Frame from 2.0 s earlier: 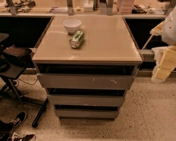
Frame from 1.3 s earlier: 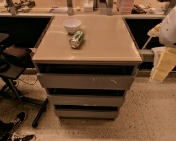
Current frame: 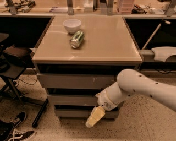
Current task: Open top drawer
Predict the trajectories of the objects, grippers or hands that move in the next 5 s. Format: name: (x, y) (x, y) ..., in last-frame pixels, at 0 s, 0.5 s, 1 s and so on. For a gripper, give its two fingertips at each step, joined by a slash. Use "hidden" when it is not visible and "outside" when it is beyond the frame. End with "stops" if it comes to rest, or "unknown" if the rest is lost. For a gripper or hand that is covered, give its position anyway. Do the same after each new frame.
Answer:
robot gripper: (88, 126)/(96, 95) (87, 124)/(96, 94) (91, 116)/(102, 90) (94, 102)/(106, 80) (96, 99)/(107, 79) (96, 95)/(108, 74) (97, 82)/(112, 61) (99, 75)/(115, 54) (101, 84)/(118, 60) (102, 94)/(120, 67) (100, 95)/(117, 69)

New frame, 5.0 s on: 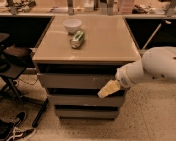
robot gripper: (100, 95)/(117, 69) (95, 92)/(113, 69) (90, 89)/(108, 69) (88, 87)/(104, 69) (89, 89)/(103, 69) (91, 92)/(104, 71) (91, 93)/(104, 71) (93, 88)/(101, 75) (96, 82)/(99, 78) stops

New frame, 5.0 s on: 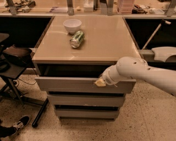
gray drawer: (86, 78) (85, 80) (85, 82) (85, 83) (85, 83) (85, 84) (85, 85) (85, 87) (85, 88) (85, 89) (84, 91)
robot gripper: (95, 83)/(99, 79) (95, 87)/(99, 82) (95, 88)/(98, 83) (95, 89)/(98, 84) (96, 90)/(99, 85) (96, 92)/(100, 86) (96, 94)/(100, 88) (96, 97)/(100, 91) (97, 99)/(100, 92) (97, 100)/(100, 93) (97, 103)/(101, 96)

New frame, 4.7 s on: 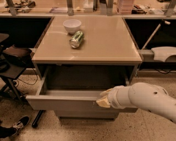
gray drawer: (84, 90) (84, 91) (84, 92) (84, 93) (84, 93) (84, 95) (84, 96) (84, 97) stops
robot gripper: (97, 101)/(100, 95) (97, 103)/(101, 96) (97, 105)/(101, 98) (98, 106)/(101, 99) (98, 108)/(102, 100) (99, 109)/(102, 102) (99, 111)/(102, 104) (99, 112)/(103, 105) (100, 114)/(103, 107) stops

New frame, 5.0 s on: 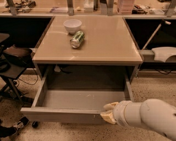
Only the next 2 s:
robot gripper: (101, 114)/(104, 107) (101, 114)/(104, 107) (100, 116)/(107, 106) (98, 123)/(113, 101) (95, 129)/(119, 97)

